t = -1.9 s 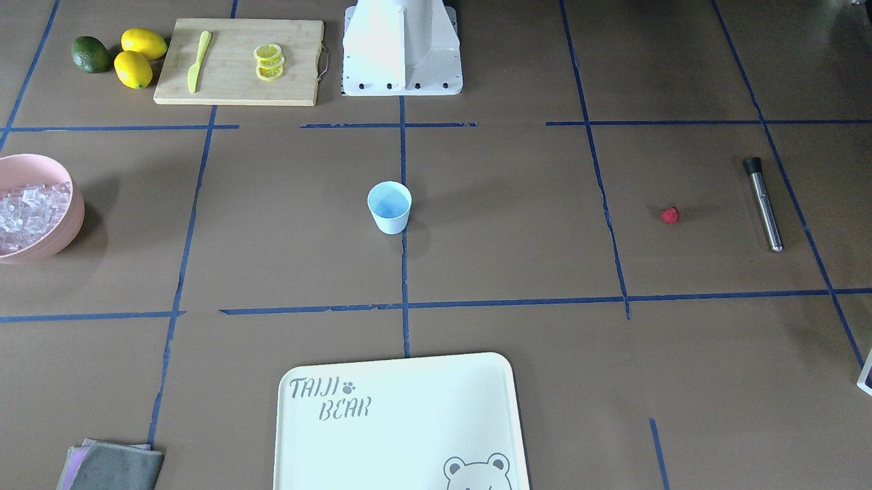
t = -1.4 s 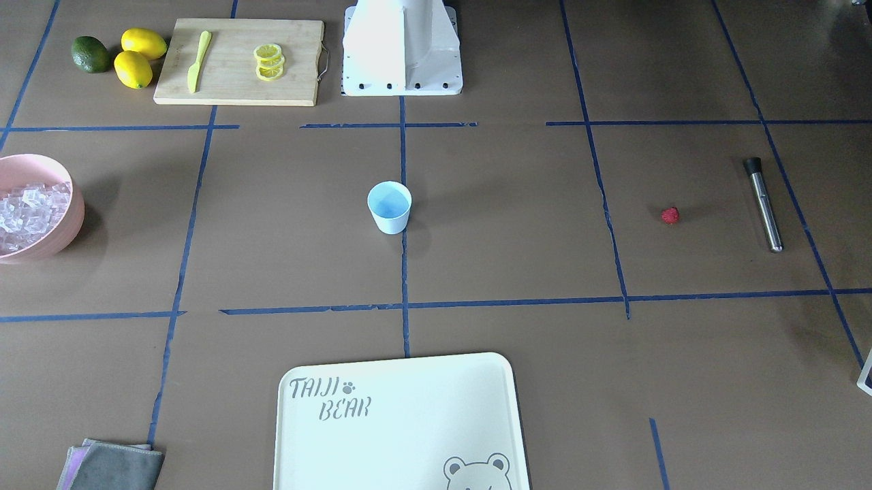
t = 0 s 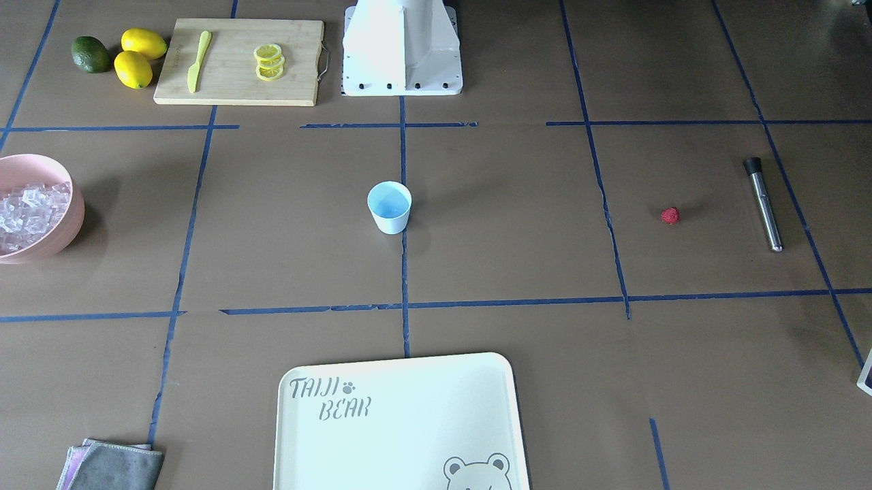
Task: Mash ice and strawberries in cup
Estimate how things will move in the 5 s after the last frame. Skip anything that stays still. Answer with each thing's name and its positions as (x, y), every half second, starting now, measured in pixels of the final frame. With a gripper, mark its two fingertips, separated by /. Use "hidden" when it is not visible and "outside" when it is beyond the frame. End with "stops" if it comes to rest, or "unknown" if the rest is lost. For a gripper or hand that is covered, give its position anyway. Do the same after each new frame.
robot's right gripper: outside outside outside (12, 177)/outside (31, 182)/outside (46, 193)/(13, 195) (49, 197)/(15, 199) (52, 198)/(19, 200) (54, 198)/(23, 200) (47, 199)/(34, 200) (23, 177)/(10, 178)

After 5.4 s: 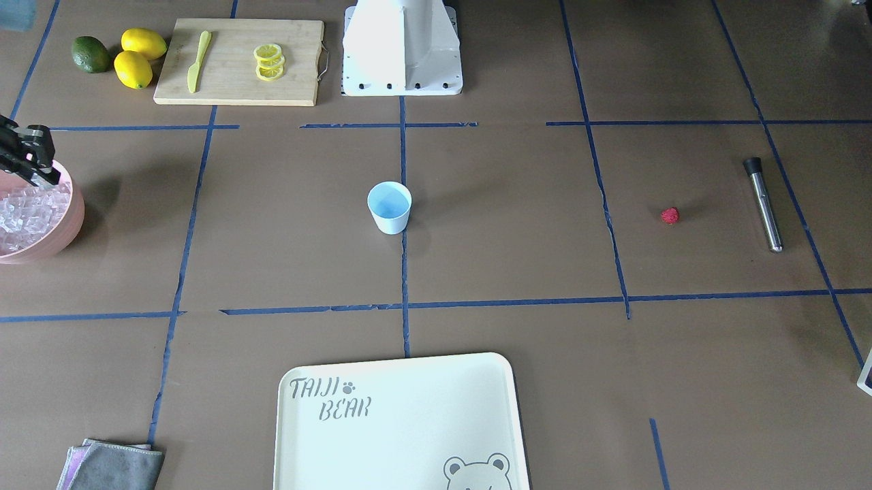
clear ice cube: (44, 181) (211, 183) hidden hidden hidden hidden hidden hidden hidden hidden hidden
robot's right gripper: (57, 180)/(43, 181) (222, 184)/(209, 185) (371, 192)/(359, 192) (400, 201)/(387, 200) (402, 200)/(388, 199) (410, 200)/(376, 197) (419, 196)/(369, 193) (346, 183)/(290, 179) (189, 166)/(125, 165) (50, 178)/outside (16, 199)/outside

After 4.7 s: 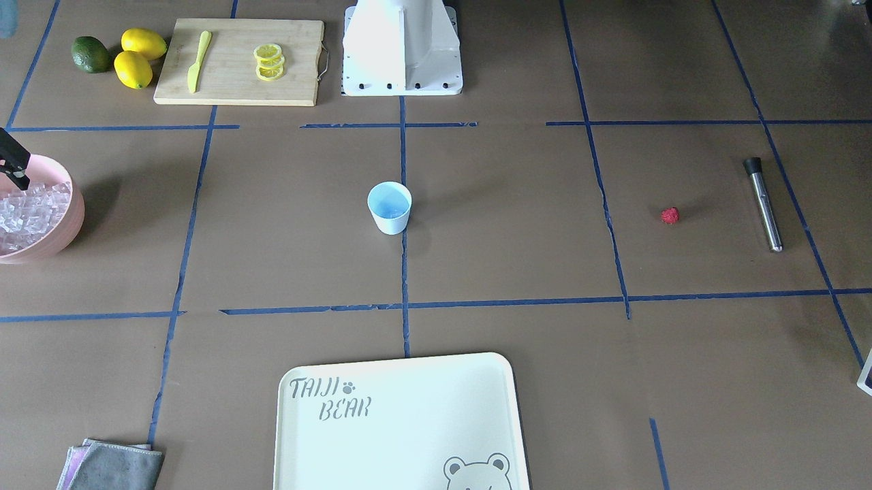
clear ice cube: (7, 211) (7, 211) (7, 211) (7, 211) (7, 211) (6, 211) (5, 211) (2, 192) (66, 182) (193, 187) (319, 192)
robot's right gripper: (26, 187)/outside (14, 204)/outside (25, 204)/outside (25, 207)/outside (26, 208)/outside (25, 208)/outside (15, 208)/(1, 209) (11, 183)/outside (36, 184)/(20, 185) (171, 189)/(156, 190) (323, 192)/(310, 191)

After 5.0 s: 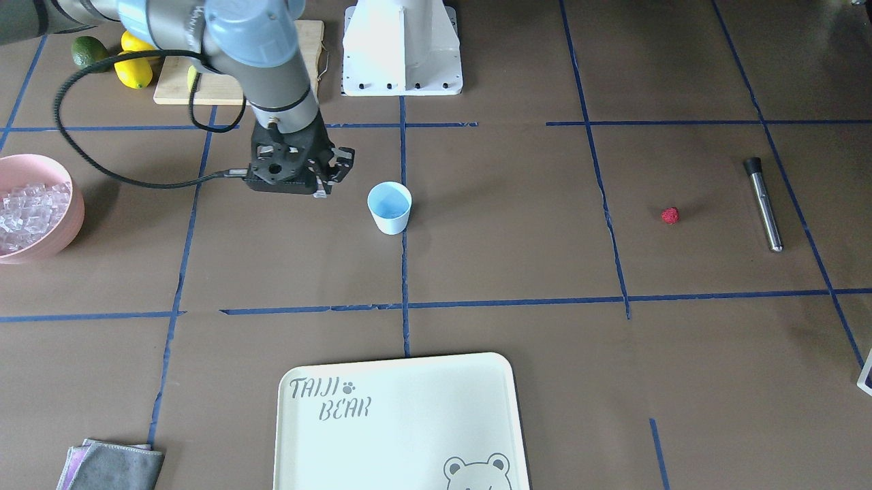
clear ice cube: (320, 192) (343, 193) (365, 194) (384, 197) (387, 205) (390, 214) stops
robot's right gripper: (324, 192)/(311, 191) (377, 196)/(365, 195) (389, 196)/(377, 194) (390, 195)/(378, 194) (399, 195)/(372, 192) (413, 192)/(362, 187) (399, 192)/(346, 188) (265, 178)/(207, 177) (95, 165)/(30, 167) (45, 190)/outside (36, 209)/outside

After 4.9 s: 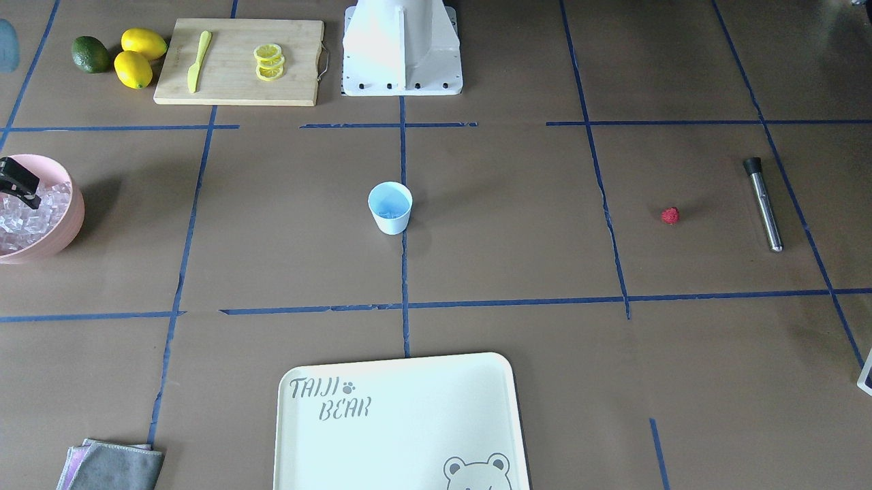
clear ice cube: (11, 231) (11, 231) (11, 231) (11, 231) (11, 231) (68, 220) (137, 205) (207, 192) (293, 197) (379, 202) (393, 204)
robot's right gripper: (37, 206)/outside (36, 220)/outside (35, 223)/outside (32, 226)/outside (27, 229)/(3, 229) (24, 222)/(11, 222) (38, 199)/(23, 199) (218, 196)/(204, 195) (379, 203)/(366, 201) (402, 204)/(390, 202) (400, 204)/(388, 203)

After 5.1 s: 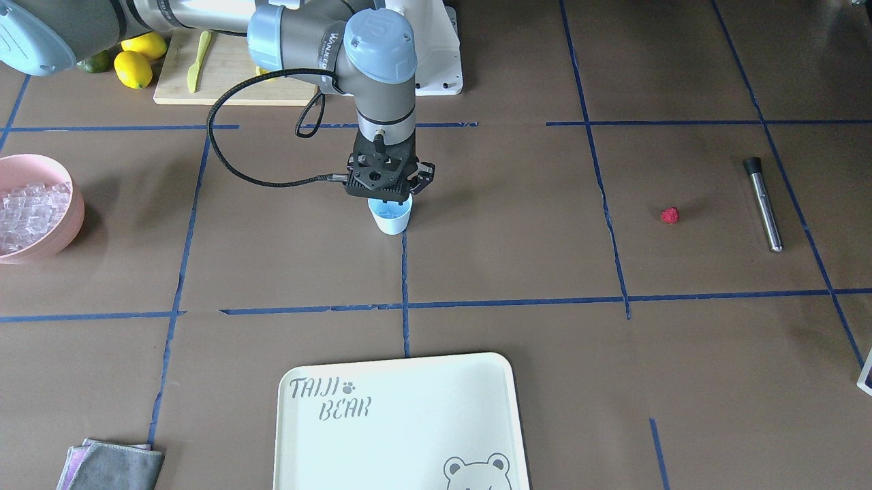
robot's left gripper: outside outside outside outside outside/(820, 159) (760, 184)/(711, 178) (728, 217)/(680, 216) (708, 229)/(665, 231) (696, 220)/(655, 223) (693, 215)/(652, 218) (688, 217)/(650, 220)
robot's right gripper: (401, 204)/(388, 203) (412, 205)/(375, 199) (416, 205)/(365, 198) (351, 212)/(296, 205) (212, 212)/(142, 211) (4, 220)/outside outside outside stops

